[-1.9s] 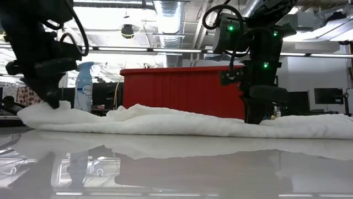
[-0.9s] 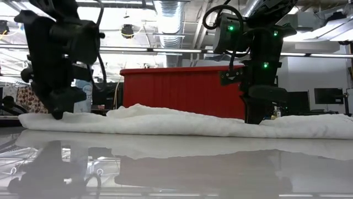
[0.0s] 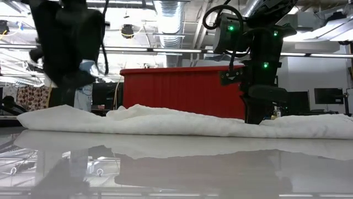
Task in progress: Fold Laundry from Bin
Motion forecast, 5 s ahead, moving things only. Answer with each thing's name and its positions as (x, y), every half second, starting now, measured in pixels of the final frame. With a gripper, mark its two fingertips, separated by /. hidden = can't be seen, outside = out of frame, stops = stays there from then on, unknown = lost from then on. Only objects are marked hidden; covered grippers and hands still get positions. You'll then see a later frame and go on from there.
robot's left gripper: (66, 96)/(69, 98) (103, 67)/(105, 67) (67, 114)/(68, 114) (70, 116)/(70, 116) (71, 116)/(71, 116) (72, 116)/(72, 116) (73, 115)/(73, 115) (73, 115)/(73, 115) (74, 114)/(74, 114) (74, 114)/(74, 114) (84, 99)/(84, 99)
robot's right gripper: (251, 136)/(249, 133) (251, 136)/(249, 133) (240, 120)/(238, 119) (151, 59)/(155, 62) (117, 83)/(127, 83) (115, 103)/(125, 100) (120, 106)/(128, 104) (122, 113)/(122, 113) (126, 107)/(126, 107) (139, 102)/(139, 102) (143, 98)/(143, 98)

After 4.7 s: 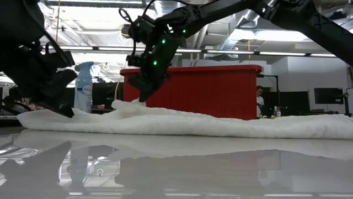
robot's left gripper: (74, 114)/(74, 114) (86, 91)/(86, 91) (75, 110)/(75, 110) (75, 110)/(75, 110) (86, 82)/(86, 82) (87, 72)/(88, 73) (103, 66)/(103, 70) (114, 74)/(113, 77) (114, 83)/(113, 85) (112, 86)/(112, 86) (110, 89)/(110, 89)
robot's right gripper: (142, 100)/(142, 100) (144, 99)/(144, 99) (143, 100)/(143, 100) (131, 95)/(131, 95) (116, 77)/(116, 77) (116, 78)/(116, 78) (115, 78)/(116, 78) (115, 78)/(115, 78) (114, 78)/(114, 78) (130, 78)/(131, 77) (118, 110)/(116, 103)

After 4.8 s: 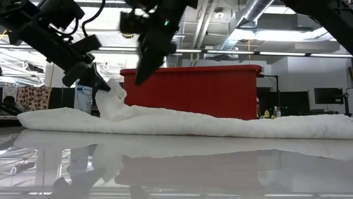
robot's left gripper: (111, 88)/(111, 88) (110, 89)/(110, 89) (110, 89)/(110, 89) (110, 89)/(110, 89) (108, 90)/(108, 90) (108, 91)/(108, 91) (108, 90)/(108, 90) (101, 102)/(101, 102) (104, 99)/(104, 99) (103, 101)/(103, 101) (95, 111)/(95, 111)
robot's right gripper: (134, 84)/(134, 83) (119, 113)/(117, 104) (121, 119)/(120, 111) (120, 116)/(120, 112) (128, 113)/(128, 113) (137, 99)/(137, 99) (143, 103)/(143, 103) (138, 100)/(138, 100) (143, 98)/(144, 98) (140, 117)/(140, 117) (137, 115)/(137, 115)

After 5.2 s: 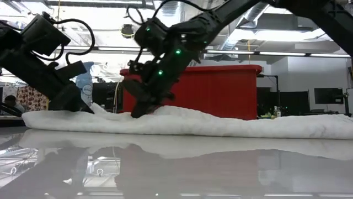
robot's left gripper: (94, 112)/(94, 112) (96, 112)/(96, 112) (96, 112)/(96, 112) (96, 112)/(96, 112) (96, 112)/(96, 112) (96, 112)/(96, 112) (96, 112)/(96, 112) (100, 107)/(100, 107) (102, 100)/(102, 100) (104, 86)/(104, 86) (89, 100)/(89, 100)
robot's right gripper: (133, 118)/(133, 118) (125, 120)/(125, 120) (127, 107)/(129, 107) (133, 111)/(134, 112) (130, 112)/(135, 112) (127, 110)/(132, 109) (131, 111)/(133, 111) (134, 101)/(134, 101) (147, 99)/(147, 99) (146, 98)/(146, 98) (147, 103)/(147, 103)

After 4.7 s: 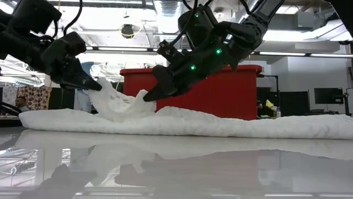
white towel: (176, 120) (177, 120) (179, 121) (180, 122) (182, 123) (183, 123) (183, 123) (183, 123) (184, 124) (186, 124) (188, 124)
robot's left gripper: (102, 87)/(102, 87) (87, 102)/(87, 102) (80, 108)/(80, 108) (79, 107)/(78, 107) (67, 119)/(61, 116) (70, 113)/(66, 110) (78, 101)/(76, 99) (103, 86)/(103, 82) (101, 110)/(102, 109) (94, 130)/(94, 130) (101, 119)/(102, 119)
robot's right gripper: (145, 99)/(145, 99) (146, 103)/(146, 103) (145, 113)/(145, 113) (144, 114)/(145, 113) (147, 119)/(148, 118) (149, 94)/(150, 94) (142, 84)/(144, 85) (137, 105)/(140, 105) (137, 116)/(140, 116) (143, 128)/(146, 127) (144, 101)/(146, 102)

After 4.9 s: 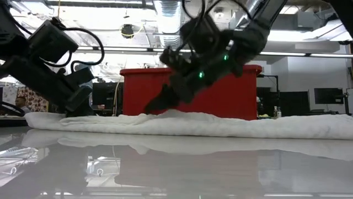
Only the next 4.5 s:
white towel: (188, 124) (188, 124) (188, 124) (188, 125) (192, 125) (195, 124) (195, 124) (195, 124) (191, 124) (185, 125)
robot's left gripper: (100, 122)/(100, 122) (107, 100)/(107, 100) (134, 52)/(134, 52) (179, 80)/(179, 80) (188, 125)/(188, 125) (185, 120)/(185, 120) (171, 90)/(171, 90) (141, 119)/(142, 120) (120, 134)/(122, 134) (110, 139)/(112, 138)
robot's right gripper: (143, 112)/(145, 111) (205, 97)/(207, 97) (305, 117)/(308, 113) (302, 116)/(306, 113) (306, 117)/(310, 113) (336, 104)/(345, 101) (329, 99)/(343, 94) (293, 106)/(306, 106) (301, 133)/(312, 131) (283, 118)/(291, 117)

